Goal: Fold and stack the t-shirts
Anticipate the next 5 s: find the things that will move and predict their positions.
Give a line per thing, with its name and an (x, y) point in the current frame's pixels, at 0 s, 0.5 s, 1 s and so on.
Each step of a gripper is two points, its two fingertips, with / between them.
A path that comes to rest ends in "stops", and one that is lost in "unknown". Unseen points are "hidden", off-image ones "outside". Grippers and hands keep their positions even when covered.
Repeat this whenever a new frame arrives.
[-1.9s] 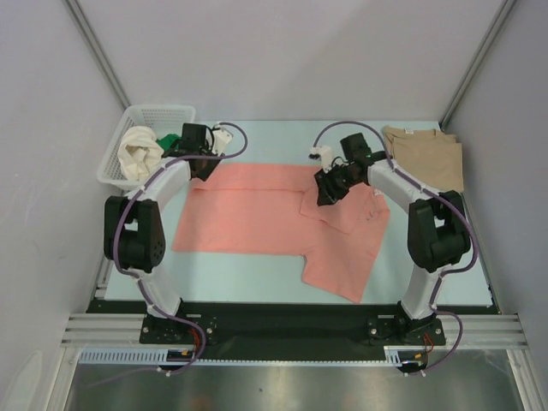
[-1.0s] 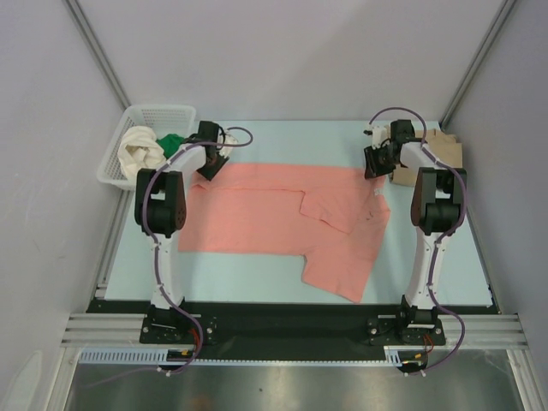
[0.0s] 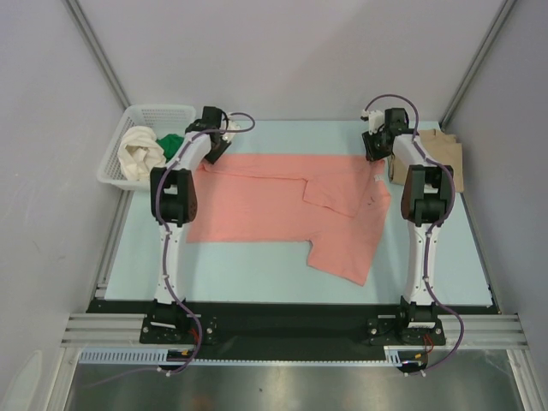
robot's left gripper: (204, 157)/(210, 162) (199, 157)/(206, 164) (198, 167)/(205, 173) (200, 191)/(215, 202) (191, 227)/(204, 239) (184, 225)/(197, 236) (180, 222)/(194, 233) (177, 229)/(189, 240) (181, 233)/(187, 239) (183, 238)/(188, 243) (185, 240)/(185, 240)
robot's right gripper: (368, 159)/(373, 156) (369, 157)/(374, 155) (372, 153)/(379, 149) (358, 236)/(360, 223) (358, 272)/(356, 259) (364, 283)/(360, 269) (363, 288)/(359, 278) (362, 275)/(362, 275) (359, 261)/(359, 261) (359, 259)/(359, 259) (363, 251)/(363, 251)

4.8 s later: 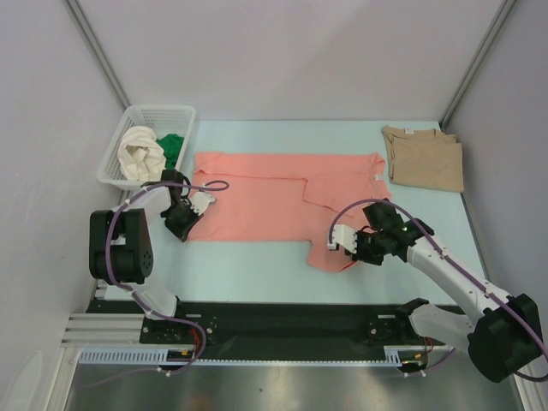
salmon pink t-shirt: (293, 205) (291, 200) (289, 195) (290, 190) (290, 186) (290, 183) stops
robot's left gripper: (185, 240)/(185, 240) (183, 238)/(183, 238) (182, 227)/(182, 227) (184, 205)/(184, 205) (191, 191)/(191, 191) (193, 174)/(193, 174) (192, 175)/(192, 175) (192, 172)/(199, 177) (203, 179)/(211, 185) (205, 199)/(211, 205) (205, 200)/(211, 205)
robot's right gripper: (359, 257)/(359, 257) (370, 224)/(370, 224) (375, 205)/(375, 205) (374, 185)/(374, 185) (368, 162)/(368, 162) (362, 150)/(362, 150) (360, 145)/(360, 145) (358, 142)/(366, 136) (349, 153)/(355, 147) (338, 186)/(341, 182) (333, 191)/(336, 187)

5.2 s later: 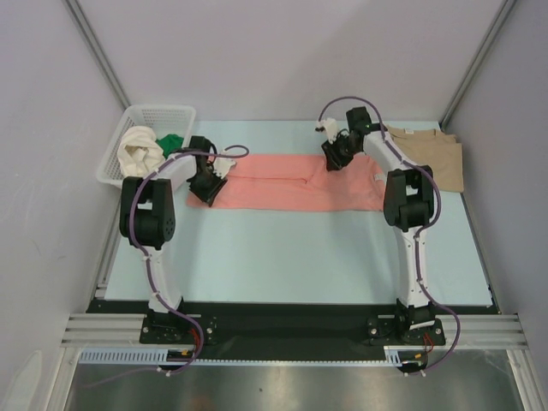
salmon pink t-shirt: (290, 182) (290, 182) (290, 182) (290, 183) (287, 189) (285, 197) stops
robot's left gripper: (205, 201)/(211, 205) (195, 191)/(204, 203) (192, 202)/(197, 214) (192, 205)/(194, 209) (190, 218)/(190, 218) (191, 252)/(191, 252) (195, 258)/(195, 258) (198, 254)/(198, 254) (199, 255)/(199, 255) (200, 255)/(200, 255) (204, 256)/(204, 256)
robot's right gripper: (329, 170)/(332, 166) (339, 163)/(346, 158) (346, 164)/(353, 157) (346, 168)/(353, 161) (348, 171)/(355, 164) (349, 179)/(356, 174) (343, 172)/(349, 169) (341, 167)/(347, 164) (350, 152)/(357, 149) (351, 159)/(358, 156) (345, 146)/(351, 143)

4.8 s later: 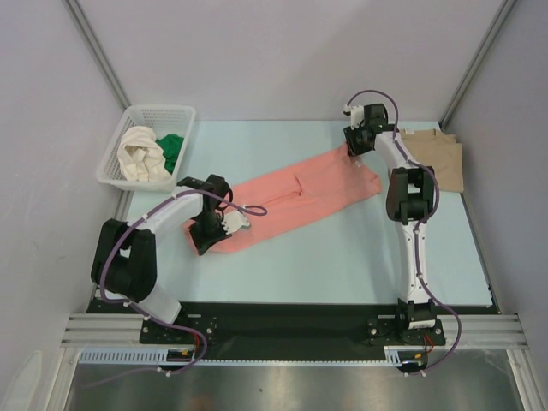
salmon pink t-shirt: (285, 199) (286, 201) (290, 210) (296, 216) (299, 216) (299, 216) (299, 216) (302, 213) (307, 208) stops
robot's left gripper: (202, 254)/(202, 254) (219, 268)/(219, 268) (263, 286)/(263, 286) (327, 291)/(326, 297) (302, 175)/(310, 196) (269, 151)/(283, 160) (259, 160)/(272, 166) (255, 166)/(268, 172) (250, 157)/(266, 165) (245, 176)/(262, 181) (239, 234)/(254, 232)
robot's right gripper: (349, 154)/(356, 151) (338, 142)/(345, 139) (323, 135)/(330, 131) (331, 123)/(340, 119) (360, 108)/(371, 105) (357, 156)/(366, 157) (357, 159)/(364, 161) (355, 149)/(355, 149) (352, 135)/(353, 136) (362, 146)/(371, 149) (336, 254)/(343, 258)

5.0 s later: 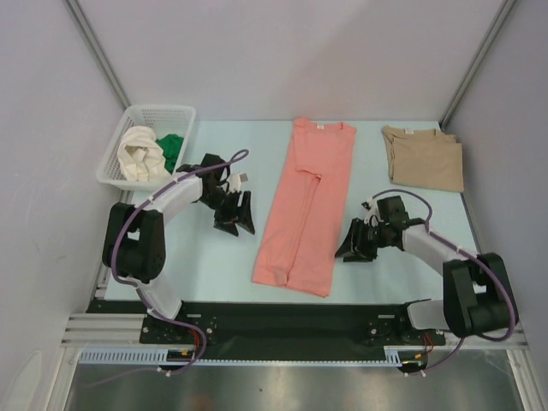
salmon pink t-shirt: (307, 208) (307, 208) (307, 208) (307, 208) (308, 203) (311, 193) (313, 182) (315, 178) (316, 175) stops
robot's left gripper: (239, 234)/(254, 232) (244, 261)/(258, 257) (249, 275)/(261, 273) (256, 276)/(259, 276) (258, 270)/(258, 270) (261, 241)/(261, 241) (270, 205)/(270, 205) (281, 183)/(281, 183) (283, 170)/(283, 170) (272, 150)/(287, 157) (255, 208)/(269, 207)
robot's right gripper: (336, 254)/(343, 258) (328, 280)/(337, 284) (321, 286)/(330, 290) (322, 288)/(326, 290) (323, 286)/(323, 286) (326, 259)/(326, 259) (333, 226)/(333, 226) (337, 204)/(337, 204) (335, 185)/(335, 185) (339, 186)/(347, 189) (338, 223)/(346, 228)

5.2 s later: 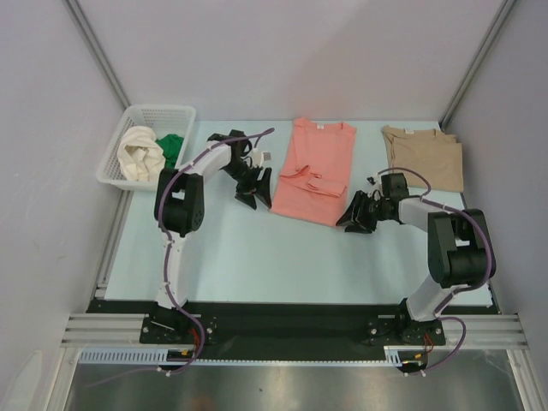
salmon pink t-shirt: (316, 174) (316, 174) (316, 174) (315, 175) (314, 180) (312, 186) (312, 182) (312, 172) stops
robot's left gripper: (257, 208)/(271, 207) (266, 211)/(278, 208) (276, 212)/(277, 211) (273, 208)/(273, 208) (276, 212)/(276, 212) (272, 213)/(272, 213) (276, 188)/(276, 188) (274, 131)/(290, 137) (271, 122)/(285, 127) (271, 171)/(282, 171) (263, 174)/(274, 174)
robot's right gripper: (337, 224)/(345, 229) (333, 221)/(340, 226) (336, 225)/(337, 225) (338, 216)/(338, 216) (341, 221)/(341, 221) (344, 230)/(344, 230) (345, 203)/(345, 203) (345, 150)/(357, 156) (344, 169)/(356, 177) (336, 176)/(344, 185) (325, 171)/(333, 178)

